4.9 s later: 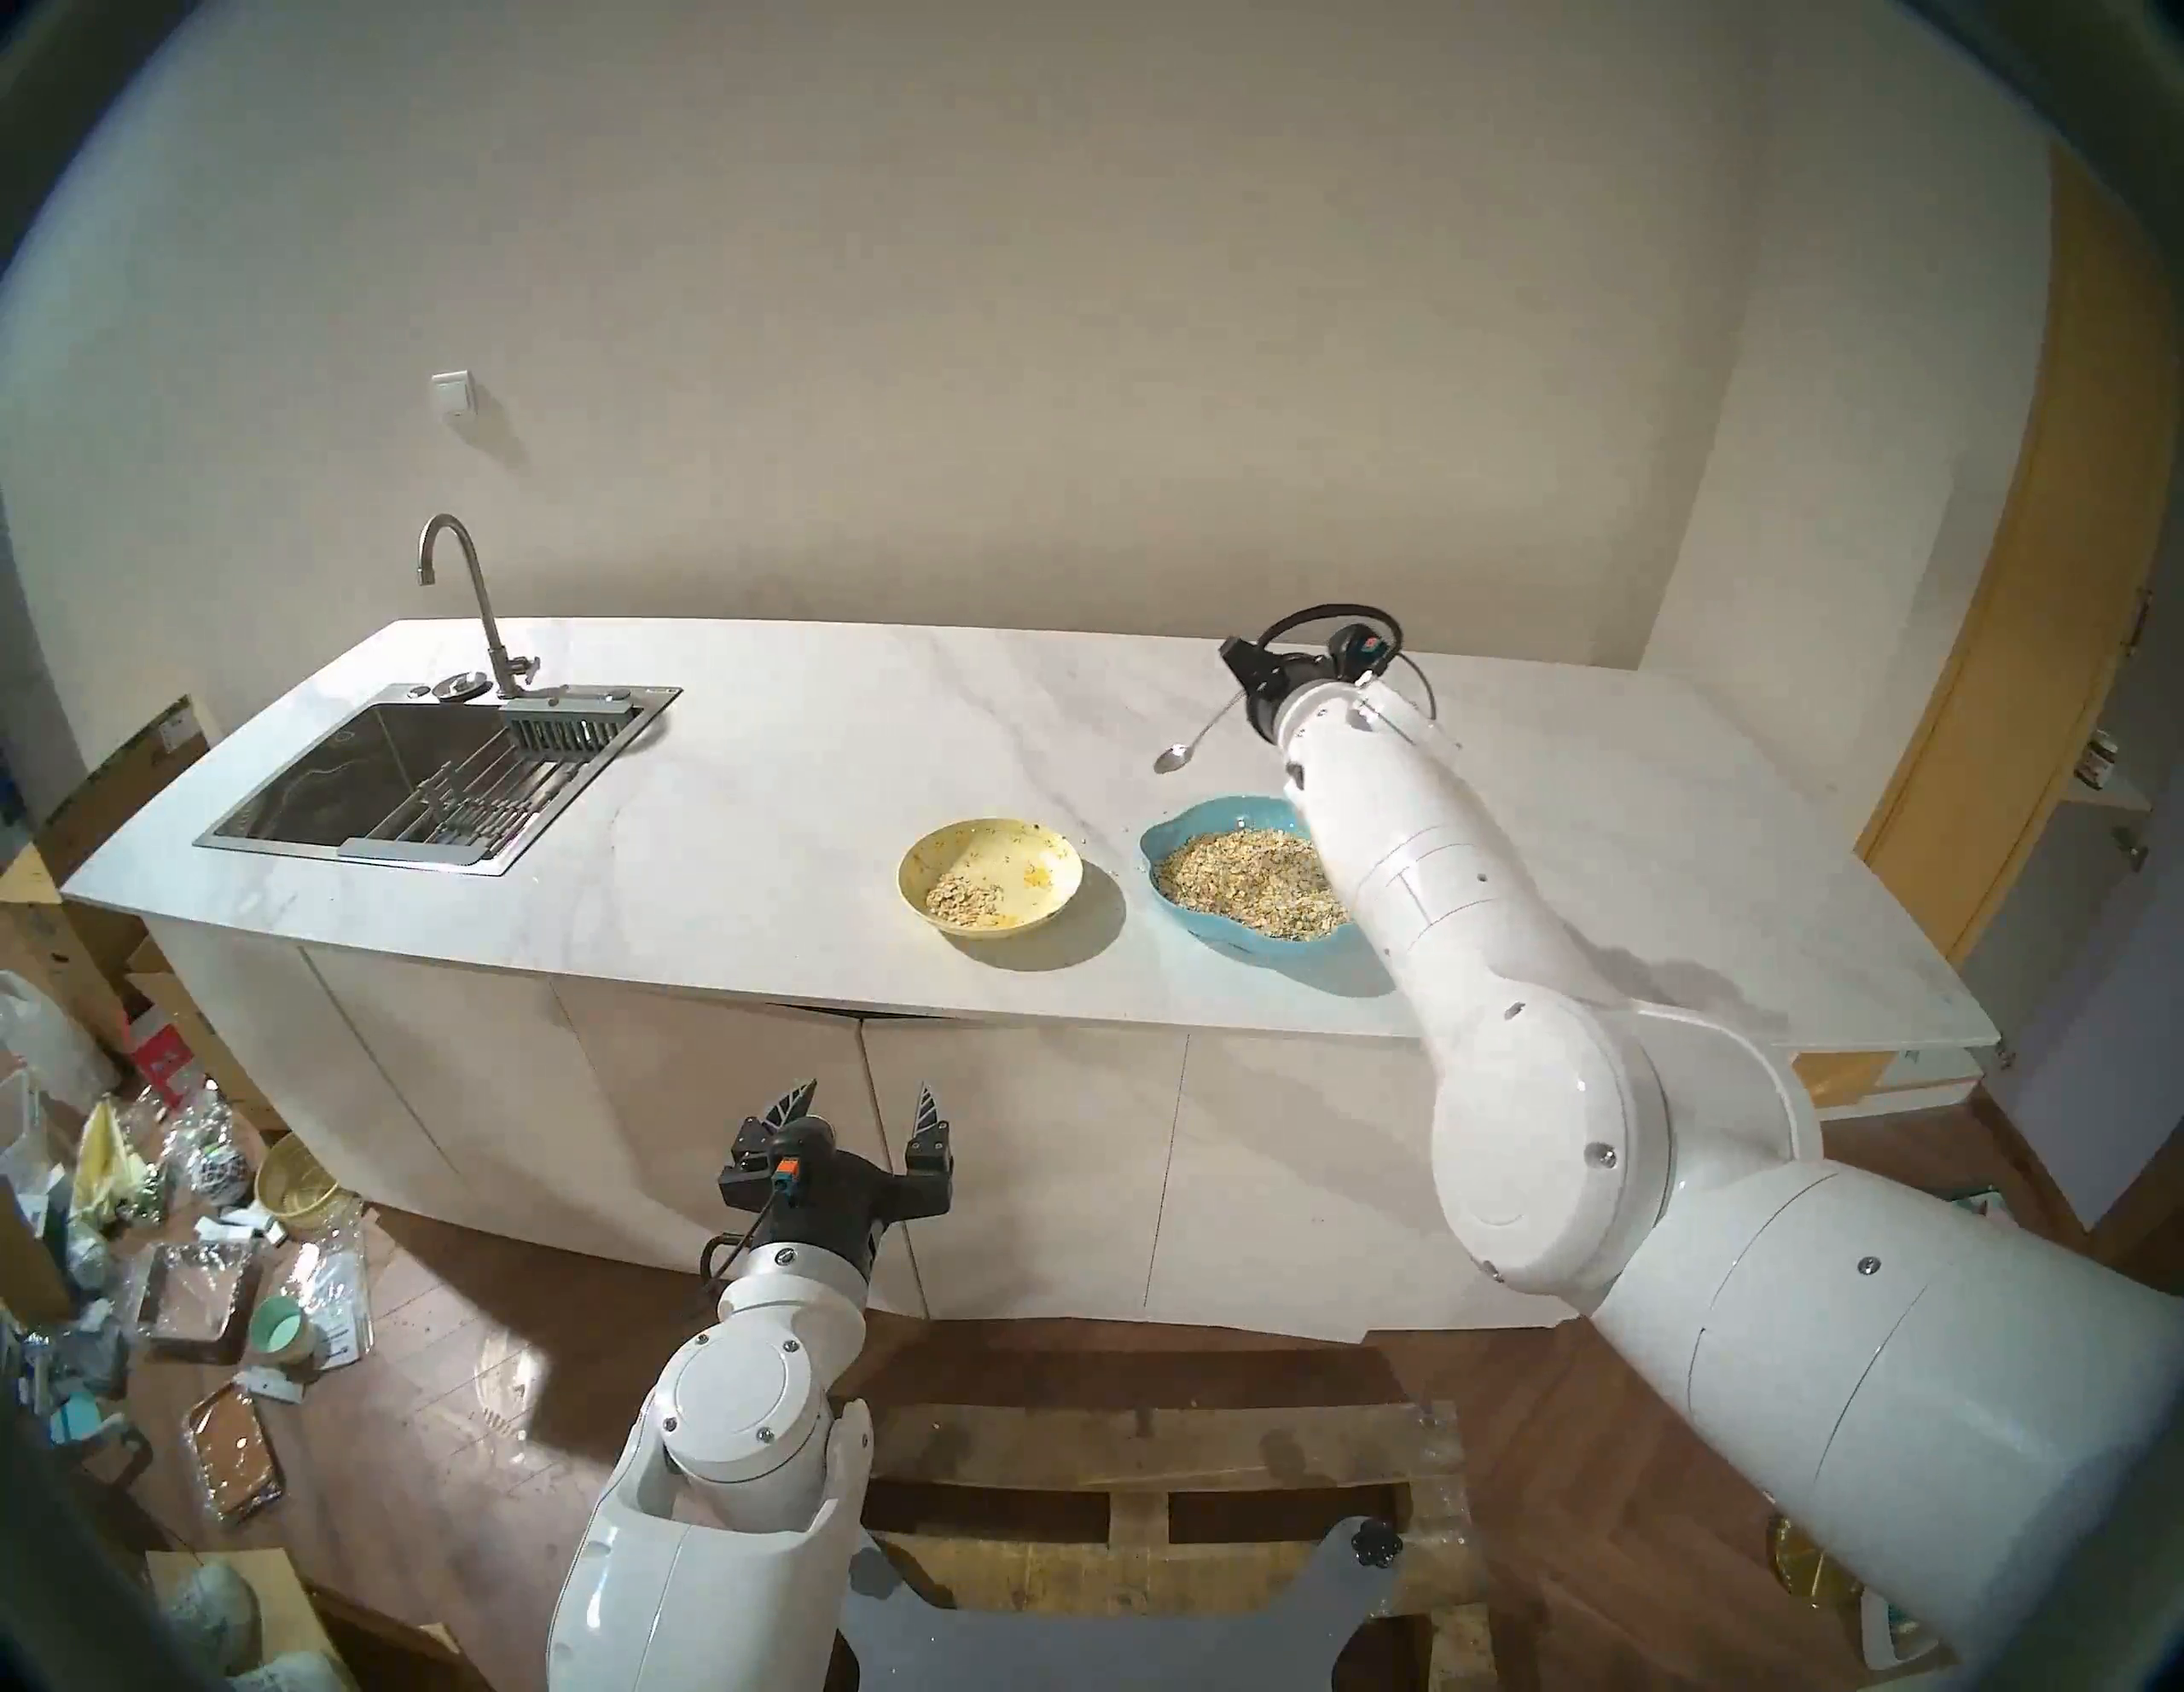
metal spoon: (1205, 730) (1324, 795) (1300, 846) (1300, 846) (1287, 865) (1272, 878) stops
robot's right gripper: (1253, 675)/(1251, 673) (1377, 727)/(1375, 725) (1345, 795)/(1342, 793) (1349, 791)/(1347, 789) (1337, 820)/(1335, 818) (1317, 840)/(1315, 838) stops

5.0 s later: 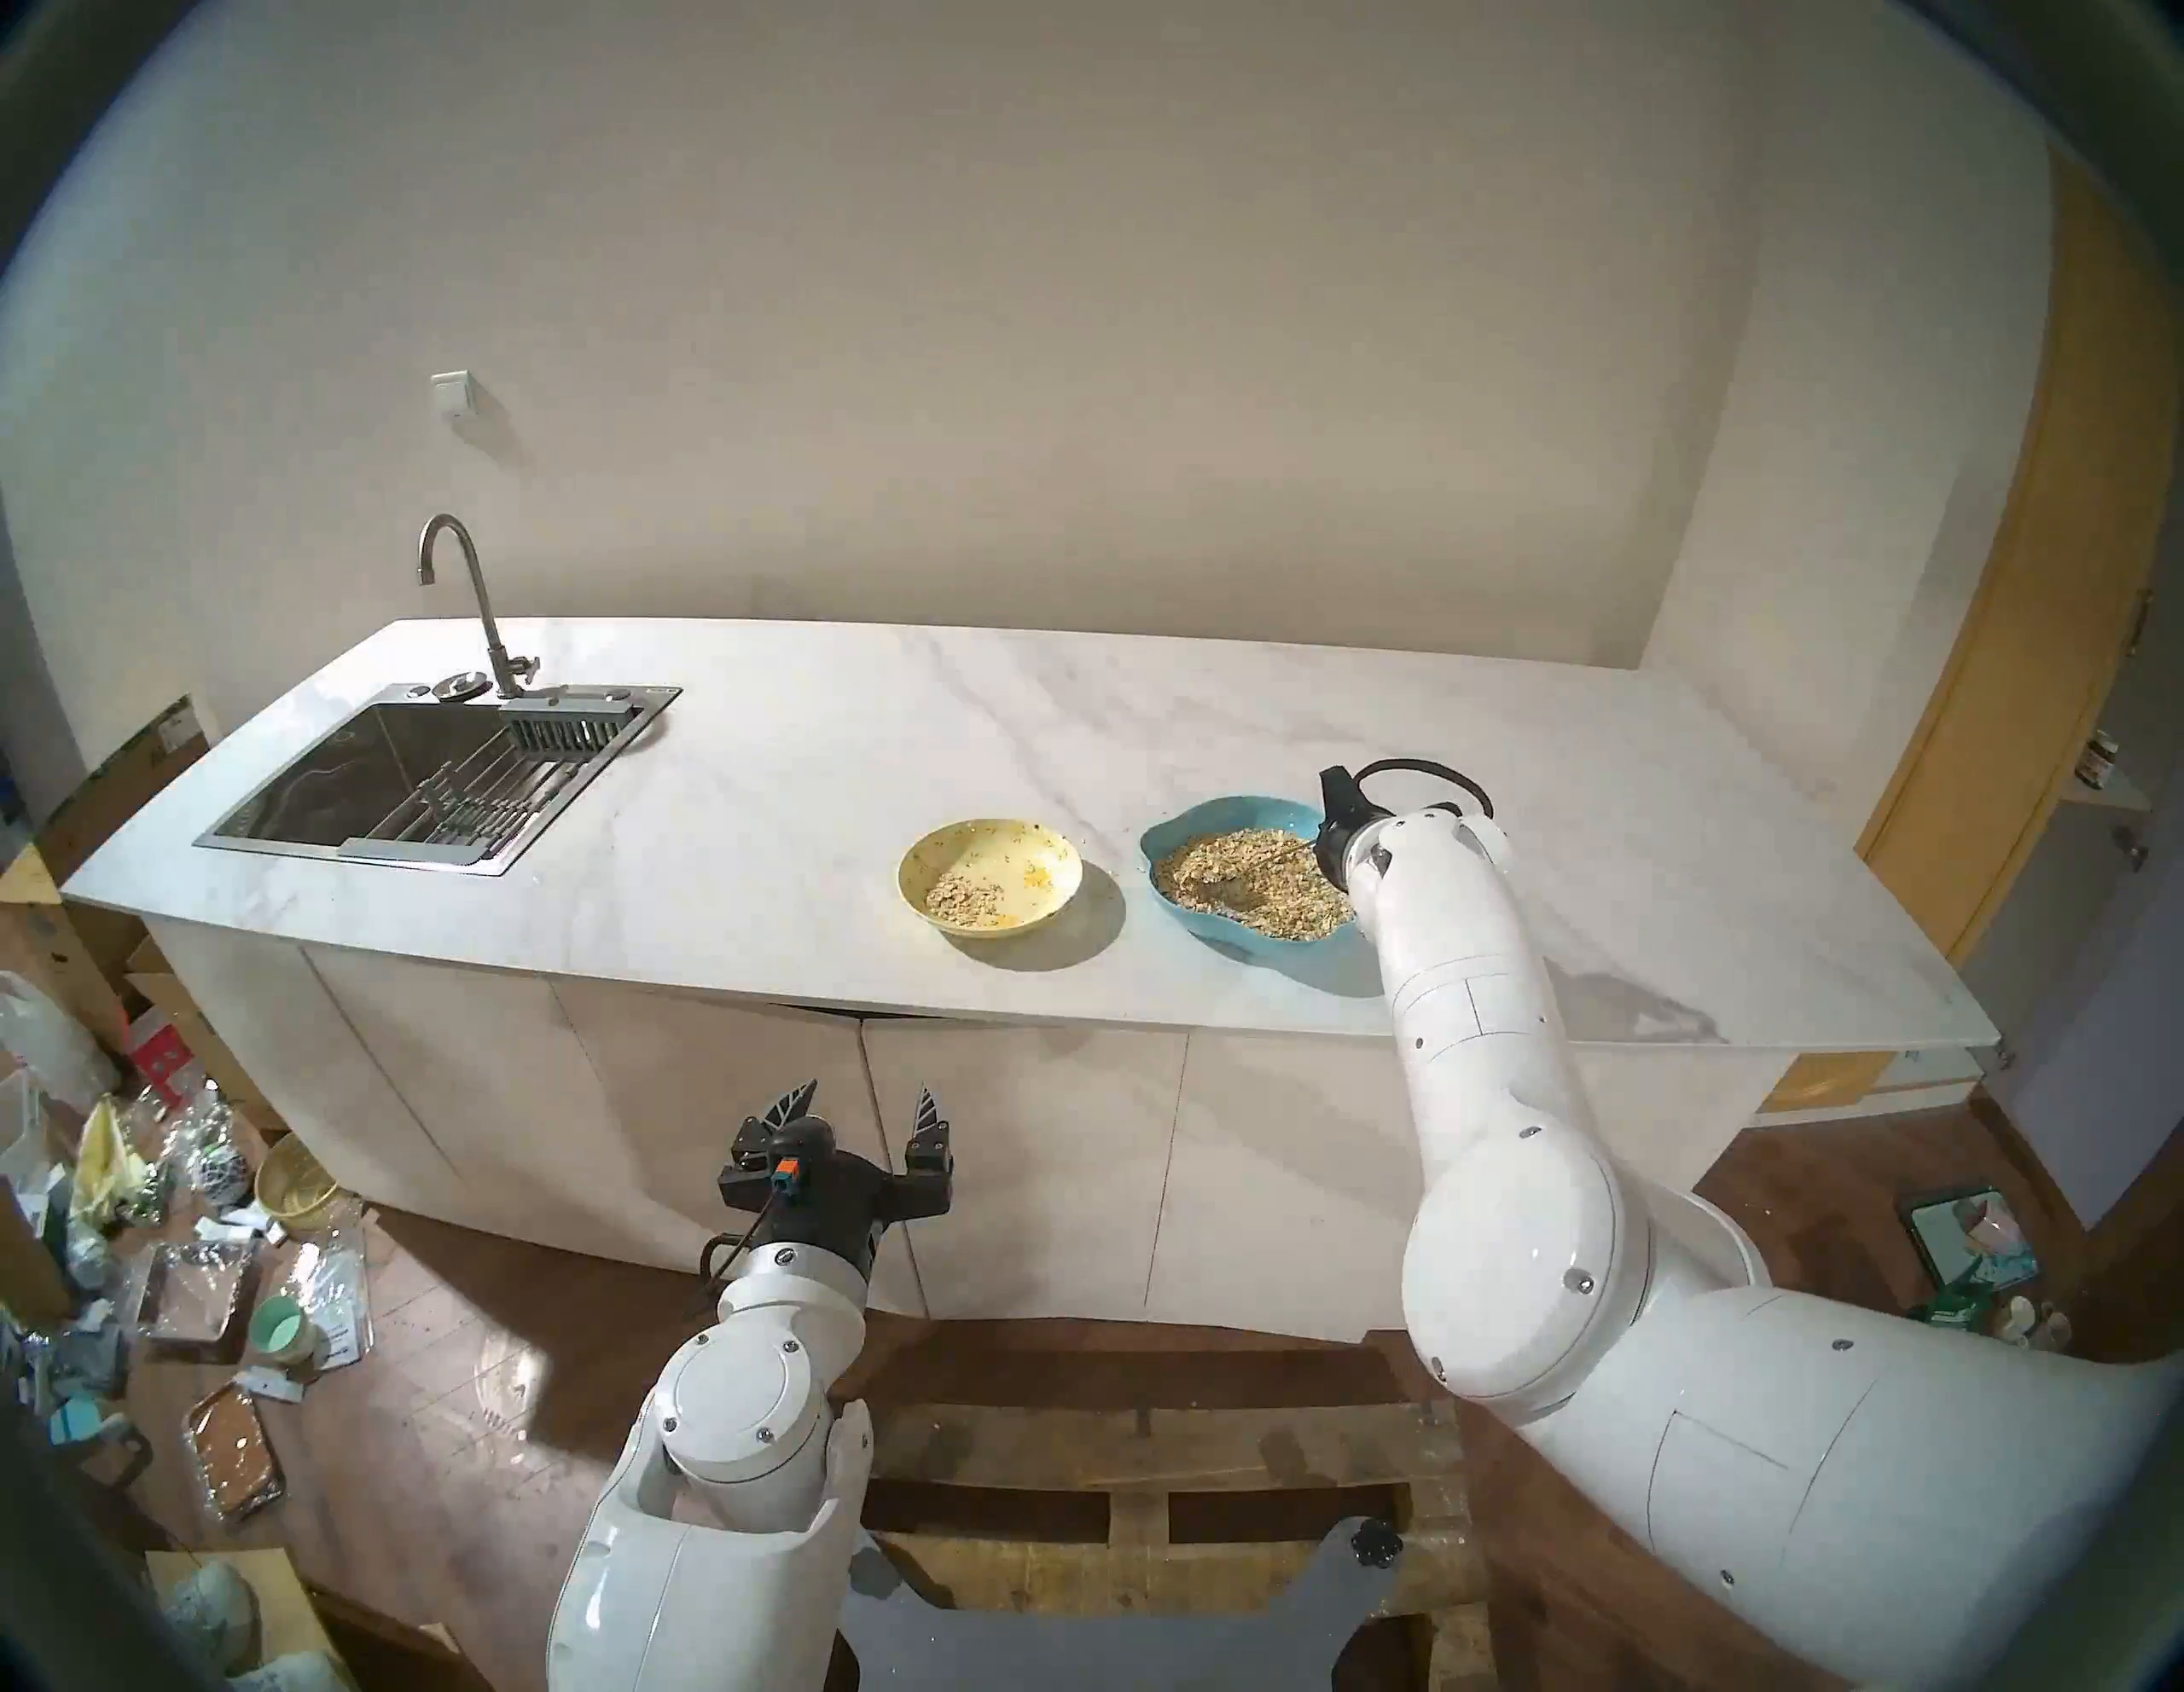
metal spoon: (1263, 866) (1258, 856) (1250, 836) (1218, 809) (1160, 814) (1094, 819) (1051, 802) (1012, 785) (996, 770) (1031, 762) (1153, 754)
robot's right gripper: (1323, 842)/(1322, 839) (1327, 839)/(1326, 836) (1309, 820)/(1308, 818) (1278, 800)/(1276, 797) (1219, 795)/(1218, 792) (1135, 810)/(1134, 807) (1098, 795)/(1096, 793) (1054, 732)/(1051, 730) (1027, 695)/(1024, 694) (1020, 682)/(1017, 682) (1178, 685)/(1175, 683)

